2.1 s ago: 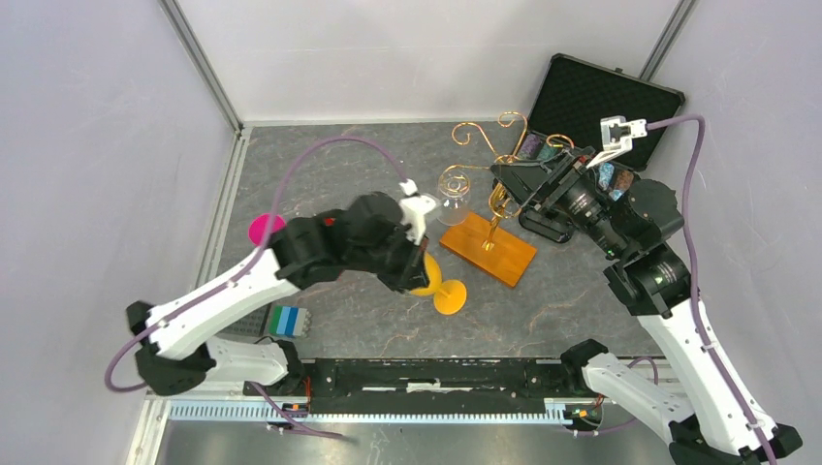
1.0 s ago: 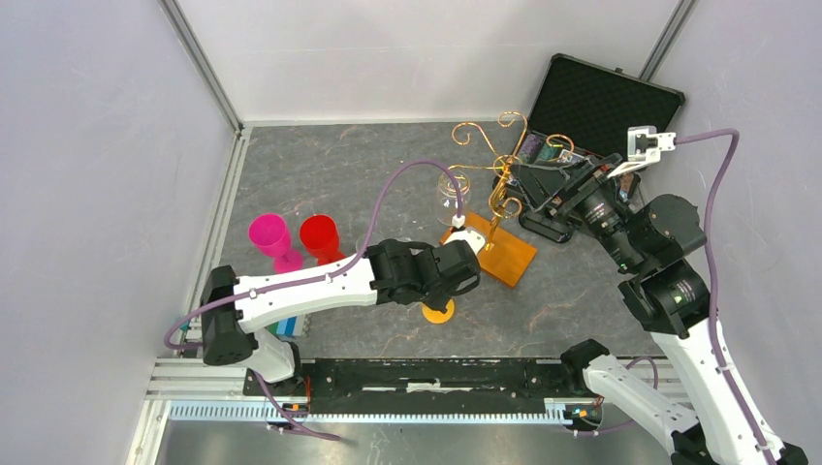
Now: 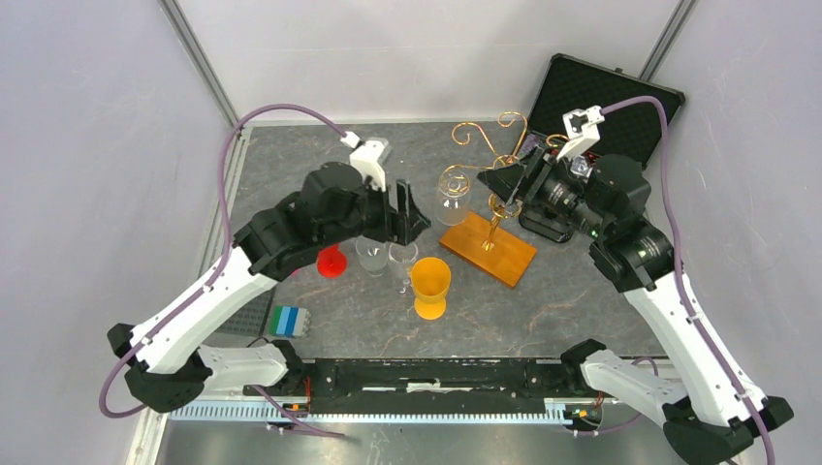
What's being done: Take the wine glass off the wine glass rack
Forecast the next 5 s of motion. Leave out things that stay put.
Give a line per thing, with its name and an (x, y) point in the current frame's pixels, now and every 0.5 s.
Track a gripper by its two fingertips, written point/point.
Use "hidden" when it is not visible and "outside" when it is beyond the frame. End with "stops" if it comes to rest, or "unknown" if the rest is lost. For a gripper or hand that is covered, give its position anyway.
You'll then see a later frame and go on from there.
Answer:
robot's left gripper: (400, 214)/(429, 222) (418, 182)/(435, 180) (440, 185)/(448, 182) (445, 188)/(448, 186) (448, 185)/(448, 185) (451, 186)/(455, 183) (449, 181)/(454, 175) (456, 177)/(456, 177) (454, 177)/(454, 177) (447, 175)/(447, 175) (448, 165)/(448, 165)
robot's right gripper: (481, 173)/(496, 172) (473, 165)/(488, 164) (470, 168)/(479, 166) (472, 162)/(480, 160) (474, 164)/(480, 163) (468, 168)/(475, 166) (467, 170)/(474, 169) (466, 173)/(473, 171) (472, 156)/(483, 154) (475, 148)/(491, 146) (480, 150)/(497, 147)

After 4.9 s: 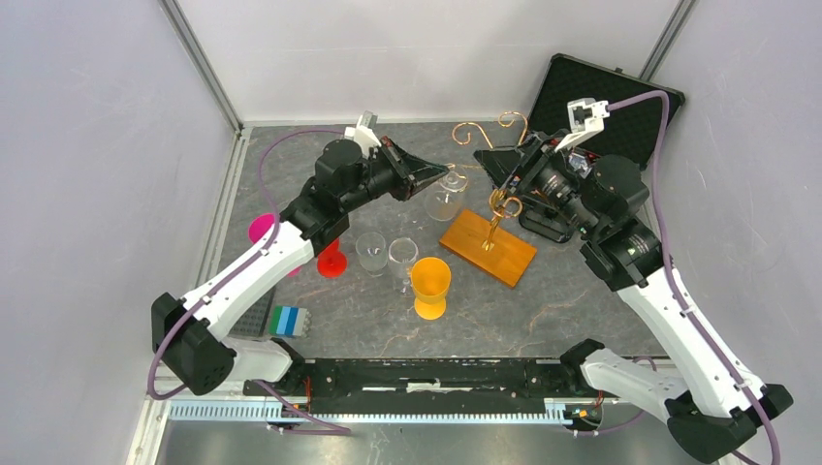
clear wine glass: (446, 197) (444, 189) (439, 183) (449, 181) (458, 191) (465, 201) (464, 208) (453, 215) (436, 208) (440, 163) (446, 137)
robot's left gripper: (447, 168)/(447, 168) (445, 161)/(445, 161) (438, 156)/(438, 156) (451, 153)/(451, 153) (460, 166)/(460, 166) (464, 173)/(464, 173) (464, 179)/(464, 179) (454, 186)/(454, 186) (431, 181)/(431, 181) (418, 129)/(418, 129) (416, 101)/(416, 101)
robot's right gripper: (479, 149)/(495, 147) (483, 154)/(501, 150) (484, 155)/(502, 151) (488, 160)/(507, 155) (485, 171)/(509, 163) (493, 169)/(516, 158) (492, 169)/(515, 159) (494, 172)/(515, 160) (487, 188)/(503, 174) (489, 197)/(491, 177) (485, 190)/(477, 168)

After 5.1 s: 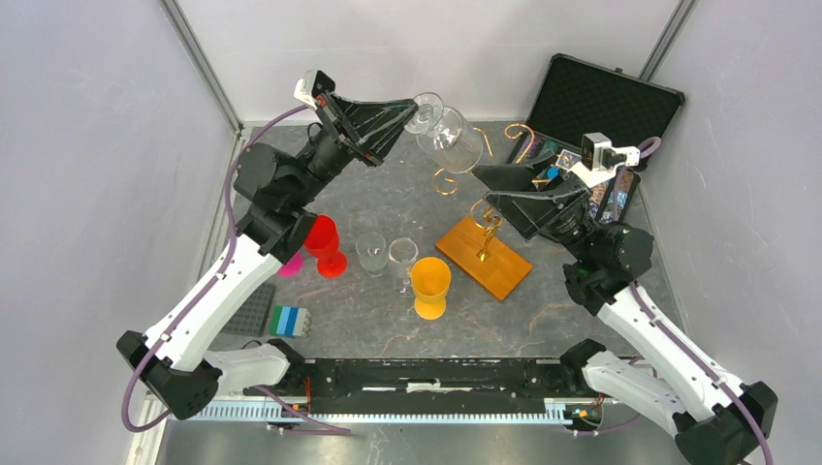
clear wine glass: (447, 135) (460, 148) (463, 150) (507, 159) (563, 170) (620, 182) (591, 224) (556, 268) (522, 312) (506, 314) (502, 313)
robot's left gripper: (416, 101)/(416, 101) (425, 113)/(425, 113) (422, 115)/(422, 115) (434, 125)/(411, 109) (424, 150)/(423, 143) (364, 171)/(398, 168) (349, 175)/(386, 172) (340, 172)/(378, 169) (329, 174)/(368, 169) (314, 175)/(354, 169) (309, 180)/(349, 175)
robot's right gripper: (486, 191)/(476, 167) (490, 187)/(477, 161) (486, 172)/(483, 165) (483, 169)/(483, 169) (542, 125)/(542, 125) (613, 191)/(613, 191) (564, 279)/(564, 279) (527, 321)/(527, 321) (510, 315)/(510, 315) (496, 309)/(508, 311) (490, 293)/(506, 297)

